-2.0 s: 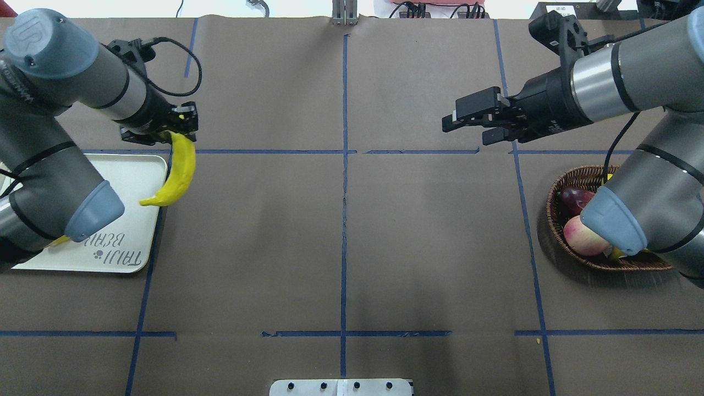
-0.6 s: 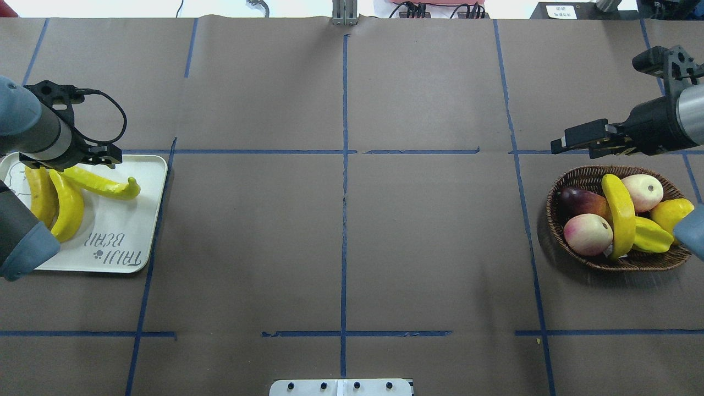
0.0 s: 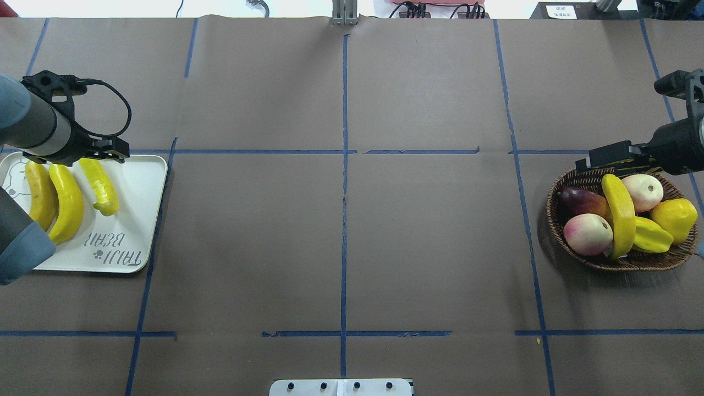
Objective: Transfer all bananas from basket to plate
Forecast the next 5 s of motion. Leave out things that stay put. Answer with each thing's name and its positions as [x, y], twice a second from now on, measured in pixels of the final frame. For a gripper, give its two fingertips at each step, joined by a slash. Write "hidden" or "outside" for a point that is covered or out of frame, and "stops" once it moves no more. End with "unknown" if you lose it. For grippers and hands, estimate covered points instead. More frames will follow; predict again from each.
golden yellow banana: [620, 215] [620, 215] [620, 215] [620, 215] [618, 207] [612, 182] [560, 167] [419, 172] [357, 178] [340, 183] [338, 185]
robot's left gripper: [72, 161]/[120, 159] [81, 161]/[129, 157] [86, 160]/[134, 155] [89, 159]/[137, 154] [92, 158]/[140, 152] [95, 160]/[142, 153] [139, 155]/[184, 142] [227, 149]/[265, 122] [281, 159]/[313, 126] [307, 159]/[340, 125] [321, 167]/[353, 135]
robot's right gripper: [578, 169]/[614, 171] [629, 203]/[667, 201] [618, 208]/[659, 217] [608, 222]/[649, 231] [611, 226]/[632, 231] [624, 202]/[639, 206] [546, 170]/[560, 174] [385, 183]/[400, 187] [337, 199]/[353, 202] [328, 204]/[344, 207] [325, 205]/[342, 208]

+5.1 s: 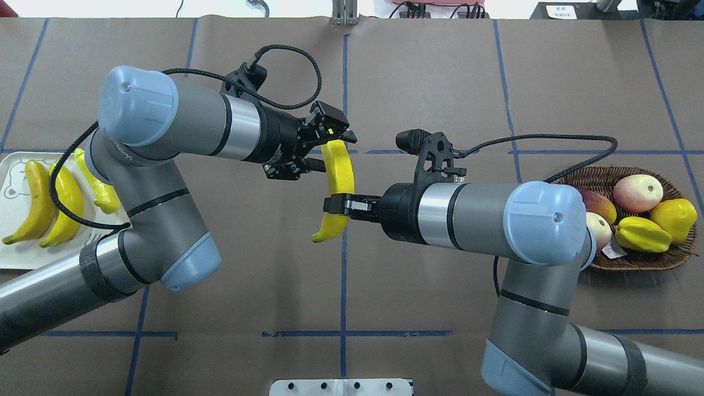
golden yellow banana: [338, 185] [336, 187] [285, 175] [226, 162] [147, 168] [66, 176] [69, 183] [86, 187] [86, 206] [83, 216] [83, 216]
robot's left gripper: [324, 166]/[353, 138] [336, 160]/[347, 149] [327, 155]/[339, 144] [239, 134]/[250, 125] [97, 135]/[109, 128] [61, 149]/[74, 142] [65, 152]/[82, 145] [52, 157]/[90, 139] [41, 150]/[81, 135] outside outside
robot's right gripper: [325, 205]/[342, 208] [325, 205]/[342, 208] [319, 197]/[361, 205] [369, 160]/[412, 172] [438, 156]/[487, 156] [481, 161]/[529, 152] [498, 160]/[546, 150] [539, 152]/[586, 137] [620, 137]/[666, 116] outside outside

